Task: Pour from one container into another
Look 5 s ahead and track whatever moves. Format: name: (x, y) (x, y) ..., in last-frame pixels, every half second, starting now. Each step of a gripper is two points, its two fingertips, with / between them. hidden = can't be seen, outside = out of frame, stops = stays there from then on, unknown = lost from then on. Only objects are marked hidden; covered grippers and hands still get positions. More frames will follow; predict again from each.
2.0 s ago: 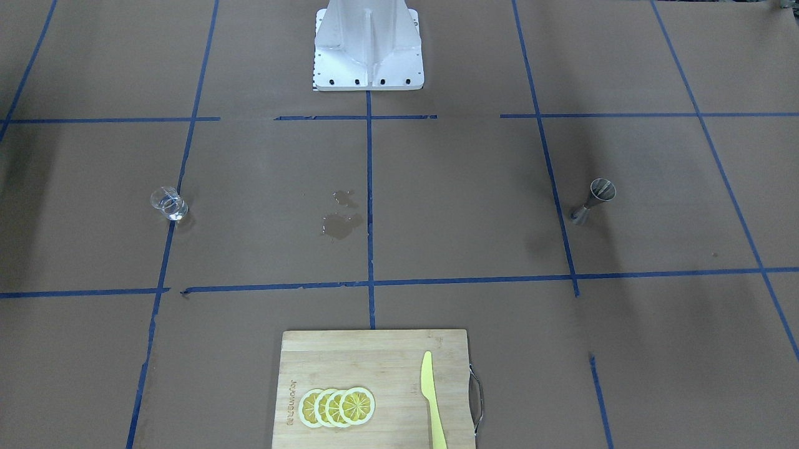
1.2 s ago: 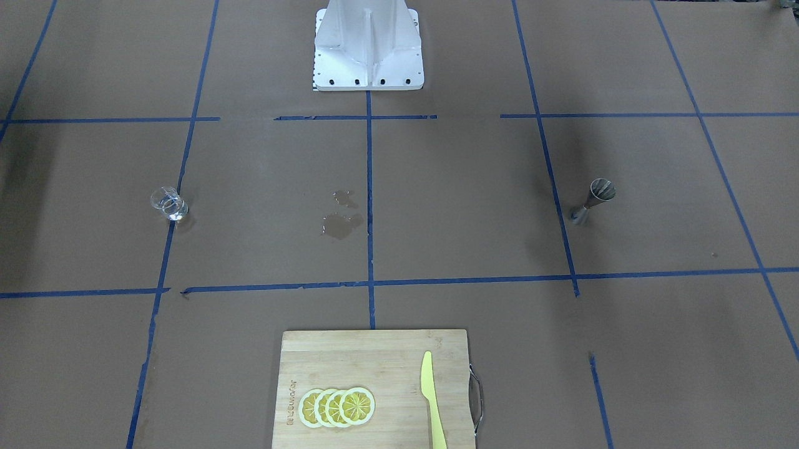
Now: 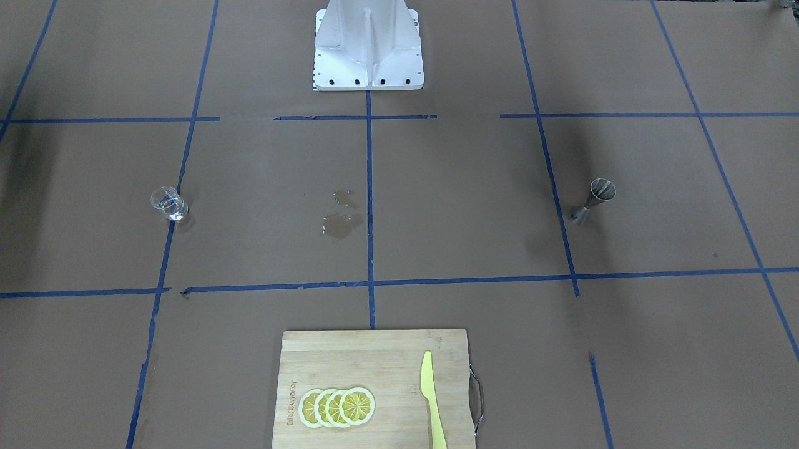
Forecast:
robot's left gripper: outside outside outside/(762, 236) (761, 239)/(708, 224) (694, 205)/(648, 194) (661, 185)/(617, 176) (640, 174)/(596, 168) (615, 181)/(572, 175) (604, 192)/(562, 187) (601, 199)/(560, 194) (605, 200)/(565, 196)

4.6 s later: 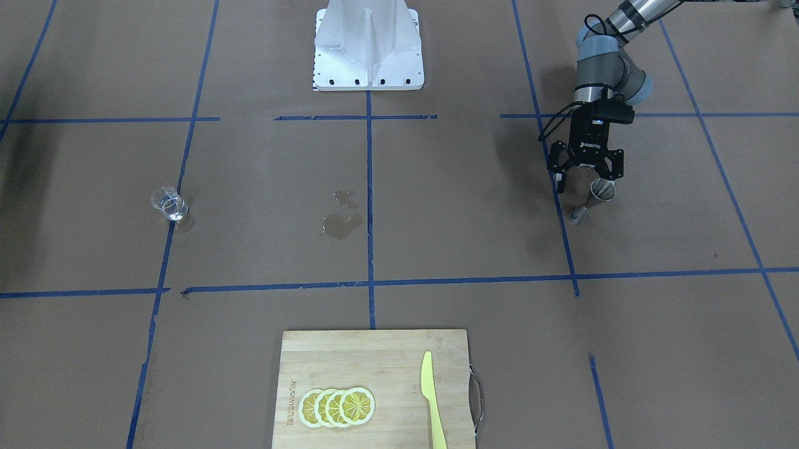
metal jigger: (594, 200) (594, 200) (594, 200) (594, 200) (594, 200) (598, 200) (596, 198) (591, 195) (586, 194) (581, 194) (577, 195)
robot's left gripper: (601, 200)/(562, 195) (605, 200)/(565, 196) (604, 205)/(564, 201) (615, 211)/(575, 209) (610, 216)/(574, 215) (599, 220)/(588, 219) (597, 218)/(587, 217) (588, 217)/(577, 215) (583, 215)/(572, 213) (577, 216)/(566, 214) (574, 216)/(563, 214)
robot's right gripper: outside outside outside outside outside outside outside outside outside (71, 203)/(27, 218) (148, 185)/(100, 196)

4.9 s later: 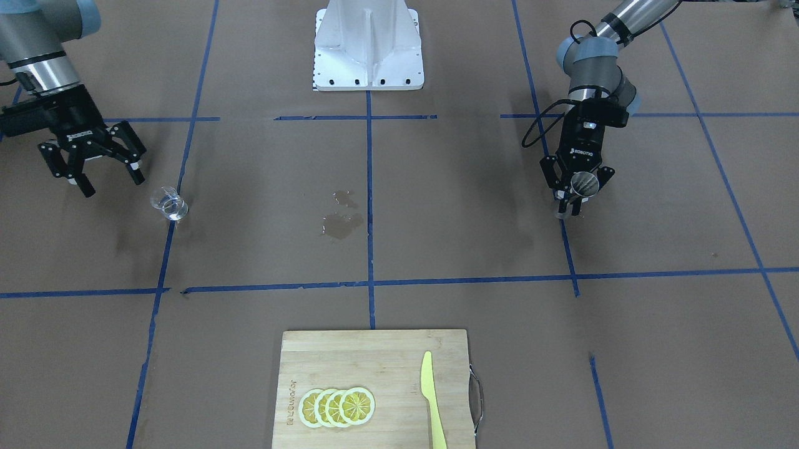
clear glass cup: (170, 205) (170, 205) (170, 205) (170, 205) (170, 205) (170, 205) (170, 205) (170, 205) (177, 204) (190, 204) (210, 201)
robot's right gripper: (135, 188)/(88, 199) (179, 168)/(130, 175) (193, 176)/(145, 180) (195, 185)/(148, 188) (193, 189)/(146, 191) (191, 194)/(145, 196) (190, 206)/(144, 206) (189, 213)/(147, 213) (181, 218)/(156, 218) (196, 220)/(171, 221) (221, 217)/(195, 218)

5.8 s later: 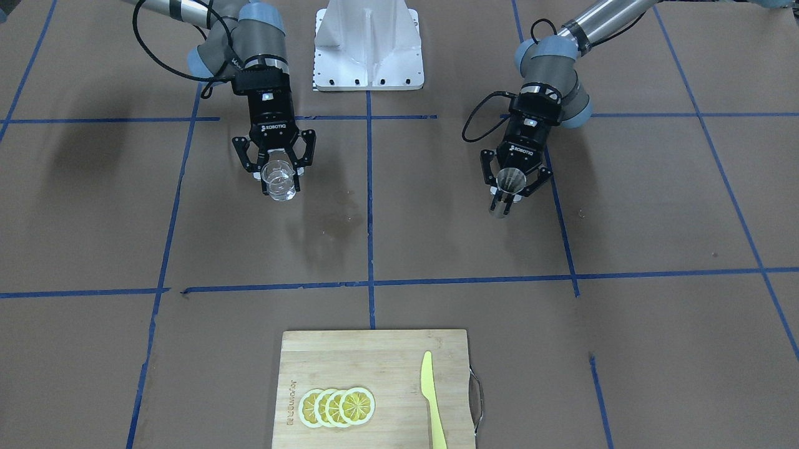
clear glass cup: (280, 181) (300, 155) (317, 135) (328, 130) (332, 125) (335, 119) (339, 116) (344, 113) stops
metal jigger: (507, 191) (448, 181) (402, 169) (387, 151) (382, 150) (378, 151) stops
robot's left gripper: (504, 215)/(494, 211) (440, 205)/(431, 200) (392, 191)/(385, 184) (376, 170)/(369, 163) (373, 172)/(367, 165) (370, 171)/(363, 164) (367, 170)/(361, 163) stops
robot's right gripper: (294, 195)/(266, 198) (314, 166)/(284, 170) (336, 147)/(307, 152) (345, 143)/(316, 148) (349, 137)/(321, 142) (350, 133)/(322, 137) (354, 128)/(327, 132) (358, 125)/(331, 128) (357, 127)/(332, 128) stops

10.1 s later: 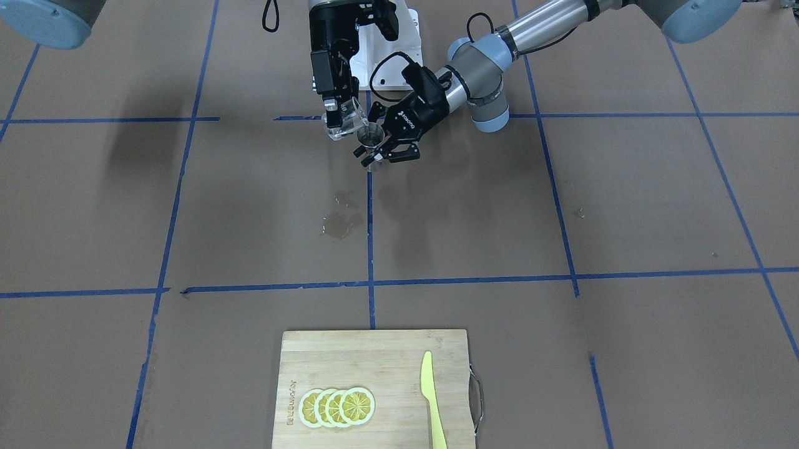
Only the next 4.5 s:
clear glass cup: (347, 120) (350, 118) (352, 116) (352, 115) (326, 120) (300, 124) (280, 129) (263, 133) (250, 137) (250, 137)
metal jigger: (370, 145) (370, 144) (370, 144) (371, 144) (382, 151) (393, 158) (443, 166) (527, 176) (605, 184) (655, 185)
robot's left gripper: (361, 165)/(355, 157) (361, 165)/(354, 157) (360, 165)/(354, 157) (360, 164)/(354, 157) (363, 167)/(356, 159) (375, 177)/(368, 170) (426, 195)/(417, 190) (504, 213)/(493, 209) (608, 208)/(597, 205) (657, 207)/(645, 206)
robot's right gripper: (347, 136)/(336, 131) (347, 136)/(337, 130) (352, 133)/(338, 128) (359, 130)/(339, 128) (359, 126)/(331, 129) (325, 133)/(296, 139) (287, 142)/(257, 147) (269, 150)/(239, 154) stops

